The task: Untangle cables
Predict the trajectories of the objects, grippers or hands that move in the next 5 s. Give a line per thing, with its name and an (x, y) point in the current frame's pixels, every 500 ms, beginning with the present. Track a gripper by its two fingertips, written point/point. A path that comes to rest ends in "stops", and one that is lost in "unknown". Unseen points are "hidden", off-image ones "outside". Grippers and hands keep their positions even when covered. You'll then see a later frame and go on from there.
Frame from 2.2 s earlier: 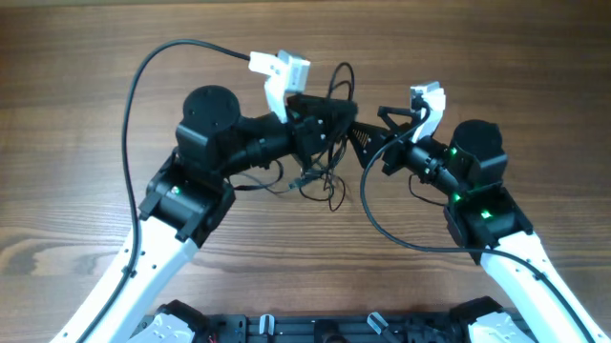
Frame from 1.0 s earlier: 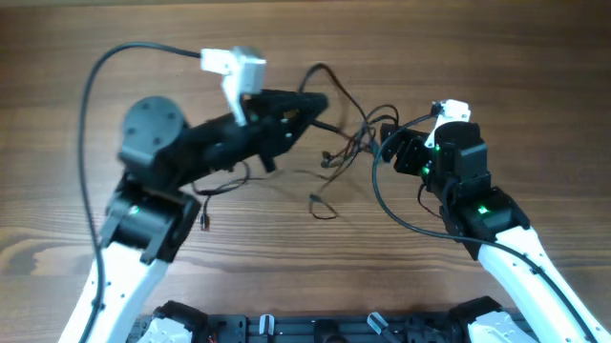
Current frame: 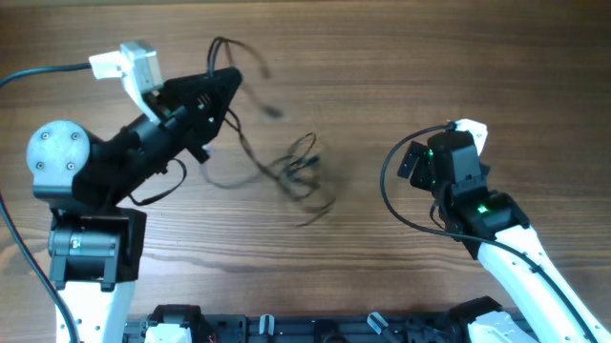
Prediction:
long black cable: (265, 137) (256, 144) (249, 156) (245, 175) (242, 183) (239, 183) (236, 183) (238, 180) (242, 179) (247, 179) (258, 181)
thick black USB cable: (296, 175) (276, 178) (261, 178) (253, 175) (250, 171) (249, 167) (248, 163) (250, 159) (253, 157) (257, 157) (263, 157)
thin black cable: (304, 179) (281, 183) (264, 184) (256, 183) (253, 181) (254, 179) (254, 176) (257, 171) (261, 168) (268, 168) (275, 170)
robot's left gripper: (237, 72)/(237, 72) (231, 77)/(231, 77) (265, 84)/(265, 84) (203, 104)/(228, 90) (198, 168)/(236, 149) (200, 214)/(237, 195) (213, 224)/(230, 214) (217, 211)/(236, 197) (220, 195)/(238, 182) (233, 188)/(251, 177) (246, 208)/(265, 198)
robot's right gripper: (413, 150)/(459, 165) (365, 152)/(407, 153) (359, 156)/(398, 153) stops

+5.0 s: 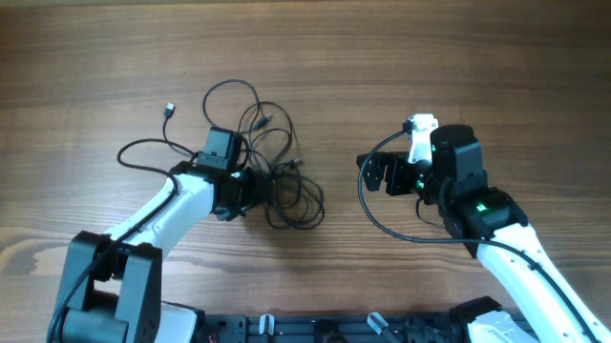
long black cable: (258, 181) (258, 183) (255, 186) (278, 182) (289, 169) (272, 178) (266, 187) stops
thick black USB cable: (263, 157) (262, 160) (259, 162) (261, 164) (271, 165) (265, 169) (259, 171) stops
thin black cable: (275, 170) (273, 171) (271, 175) (277, 183) (285, 180) (273, 179) (268, 179) stops
robot's left gripper: (246, 208)/(265, 198) (251, 210)/(256, 208) (248, 217)/(248, 217) (300, 148)/(300, 148) (305, 124)/(305, 124) (219, 104)/(240, 102) (201, 176)/(249, 161) (196, 224)/(243, 207) (224, 210)/(266, 206) (244, 200)/(262, 200) (255, 195)/(255, 195)
robot's right gripper: (359, 159)/(398, 156) (359, 159)/(398, 157) (355, 163)/(394, 158) (333, 180)/(358, 157) (337, 179)/(365, 160) (341, 176)/(373, 161) (342, 175)/(374, 161) stops

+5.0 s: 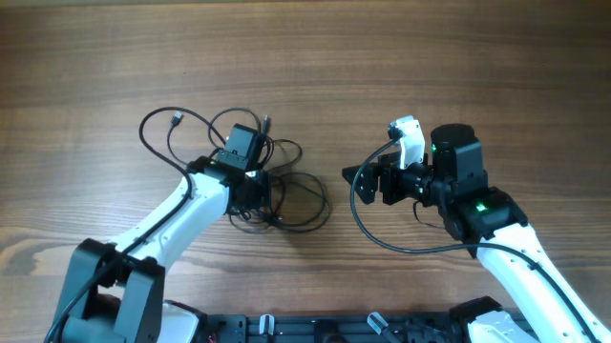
long black cable: (267, 189) (267, 144) (191, 99) (206, 86) (259, 105) (275, 107) (283, 109) (240, 123) (207, 135) (214, 145) (221, 154)
thick black USB cable: (258, 171) (274, 159) (237, 145) (243, 133) (255, 160) (263, 161) (283, 164) (283, 165) (283, 166) stops
thin black cable: (267, 179) (277, 162) (225, 152) (237, 149) (251, 171) (262, 172) (296, 173) (308, 169) (317, 166) (316, 169) (315, 171)
robot's left gripper: (255, 195)/(255, 195) (254, 100)/(254, 100) (146, 48)/(146, 48) (175, 42)/(175, 42) (249, 43)/(249, 43) (276, 50)/(276, 50) (236, 66)/(236, 67) (79, 37)/(79, 37) outside outside outside
robot's right gripper: (344, 172)/(378, 159) (346, 175)/(380, 164) (347, 173)/(381, 163) (321, 164)/(345, 140) (281, 183)/(300, 153) (278, 175)/(292, 151) (362, 156)/(362, 156) (411, 159)/(411, 159) (428, 161)/(428, 161) (448, 167)/(448, 167) (445, 165)/(460, 176)

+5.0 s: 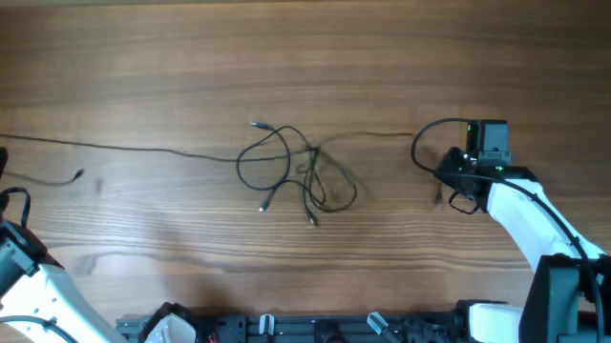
long black cable: (221, 154) (221, 149) (279, 129) (282, 131) (282, 129) (282, 130) (282, 130) (282, 131) (282, 131) (293, 131) (296, 131)
robot's left gripper: outside (34, 92)/(34, 92) (184, 65)/(184, 65) (194, 53)/(194, 53) (195, 57)/(195, 57) (195, 58)/(196, 58) (196, 58)/(196, 58) (196, 59)/(196, 59) (197, 61)/(197, 61) (223, 61)/(223, 61) (229, 63)/(229, 63)
robot's right gripper: (445, 165)/(460, 176) (376, 144)/(398, 143) (327, 155)/(354, 150) (332, 157)/(361, 172) (341, 149)/(360, 183) (351, 143)/(352, 188) (352, 143)/(352, 187) (352, 143)/(352, 187) (363, 135)/(356, 179) (330, 151)/(333, 194) (329, 151)/(330, 193)

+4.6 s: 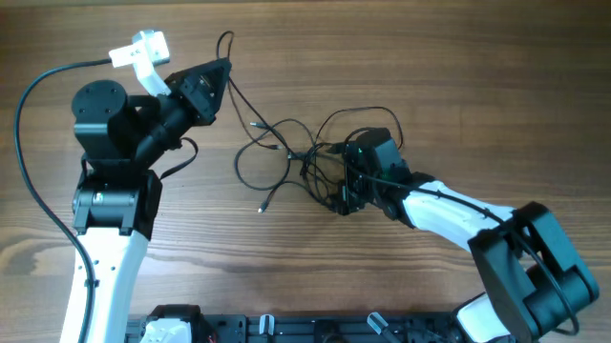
long black cable: (296, 131) (296, 131) (294, 133) (292, 135) (285, 132) (275, 128) (267, 121) (298, 141) (329, 156) (361, 171) (439, 126)
thick black USB cable: (288, 170) (288, 170) (289, 169) (290, 169) (289, 165) (286, 158) (280, 150) (279, 149) (285, 147) (292, 145) (292, 145)
thin black cable: (317, 166) (317, 166) (319, 163) (320, 161) (319, 152) (316, 138) (310, 118) (309, 124) (316, 128) (323, 131) (323, 131)
robot's left gripper: (228, 63)/(228, 63) (229, 63)/(229, 63) (229, 63)/(229, 63) (229, 63)/(229, 63) (209, 58)/(211, 57) (192, 65)/(213, 55) (193, 74)/(216, 61) (195, 81)/(218, 67) (196, 87)/(220, 72) stops
robot's right gripper: (328, 151)/(331, 194) (330, 152)/(331, 195) (328, 165)/(328, 166) (301, 113)/(301, 113) (284, 95)/(284, 95) (257, 53)/(258, 53) outside (353, 11)/(354, 11) outside (420, 38)/(421, 38) outside

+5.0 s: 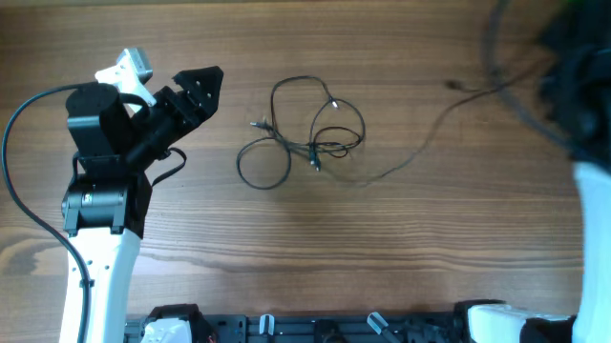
long black cable: (439, 126) (546, 229) (552, 213) (558, 197) (563, 181) (570, 178) stops
thick black USB cable: (292, 145) (292, 145) (292, 145) (292, 145) (292, 145) (292, 145) (292, 145) (293, 142) (298, 131) (334, 80) (345, 75)
thin black cable: (323, 131) (323, 131) (323, 131) (323, 131) (323, 131) (323, 131) (323, 131) (323, 129) (324, 116) (346, 101) (339, 91)
robot's left gripper: (193, 91)/(220, 72) (193, 91)/(220, 72) (192, 91)/(221, 71) (192, 92)/(221, 71) (175, 128)/(210, 101) (174, 155)/(218, 141) (174, 155)/(219, 142) (174, 155)/(219, 141) (174, 155)/(218, 141) (174, 155)/(218, 141) (202, 144)/(241, 134)
robot's right gripper: outside outside outside outside (452, 62)/(496, 77) (329, 104)/(367, 119) (322, 135)/(351, 148) (338, 150)/(339, 151) (343, 127)/(343, 127) (377, 5)/(378, 5) outside

